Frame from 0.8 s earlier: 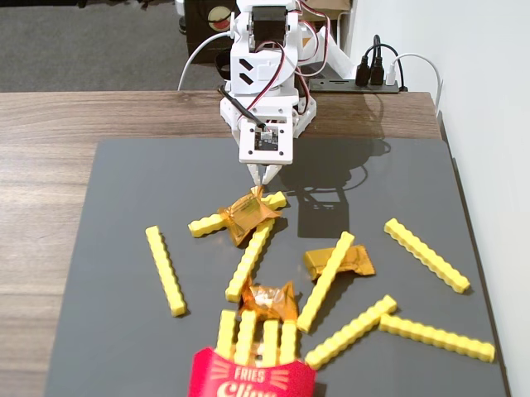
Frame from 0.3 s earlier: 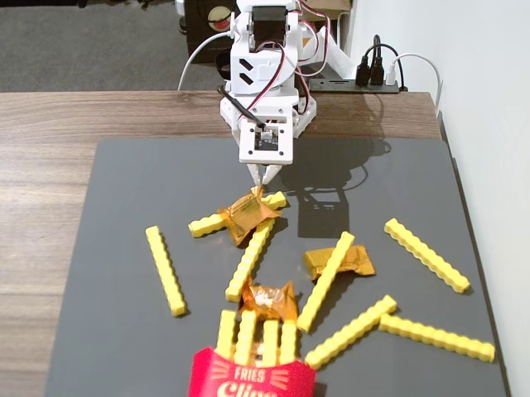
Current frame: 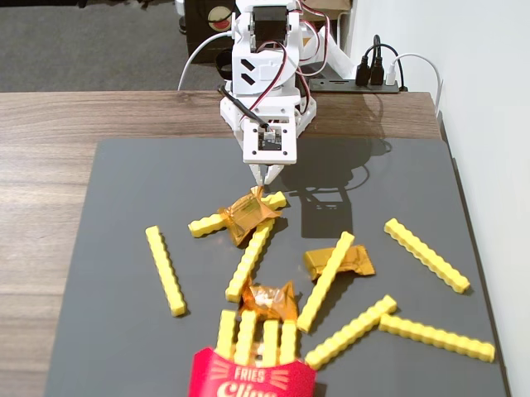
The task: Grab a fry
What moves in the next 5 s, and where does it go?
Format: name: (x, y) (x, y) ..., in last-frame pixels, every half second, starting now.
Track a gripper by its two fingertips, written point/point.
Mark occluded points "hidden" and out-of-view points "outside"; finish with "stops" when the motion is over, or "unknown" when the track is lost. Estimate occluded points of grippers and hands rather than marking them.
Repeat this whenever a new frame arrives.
yellow crinkle fry: (238, 214) (238, 214) (238, 214) (238, 214) (238, 214) (238, 214) (237, 214) (236, 214) (234, 215) (236, 209) (240, 200)
gripper: (262, 184)/(262, 184) (262, 185)/(262, 185) (272, 175)/(272, 175) (277, 176)/(277, 176) (271, 170)/(283, 173) (267, 184)/(289, 197) (271, 197)/(292, 210) (271, 197)/(287, 207) (271, 196)/(276, 199) (273, 188)/(278, 191) (272, 165)/(278, 168)

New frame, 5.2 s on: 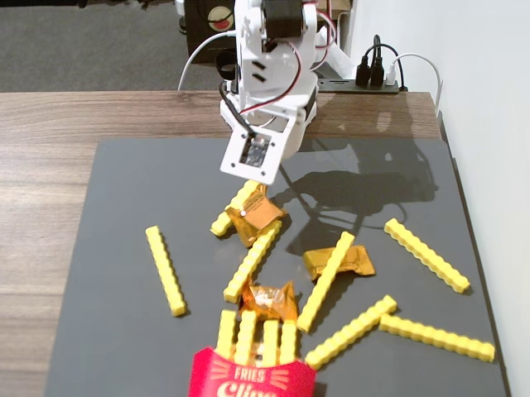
yellow crinkle fry: (242, 197) (245, 178) (249, 174) (249, 174) (249, 174) (249, 174) (249, 174) (241, 179) (252, 177) (262, 175) (272, 165)
gold wrapped candy: (256, 216) (251, 230) (250, 232) (250, 232) (250, 232) (250, 232) (250, 232) (249, 233) (247, 237) stops
gripper: (272, 156)/(278, 158) (274, 132)/(275, 132) (267, 128)/(268, 128) (233, 142)/(251, 139) (226, 162)/(254, 154) (228, 177)/(254, 168) (235, 174)/(260, 165) (232, 180)/(239, 177) (240, 176)/(246, 174) (254, 172)/(261, 171) (266, 161)/(273, 161)

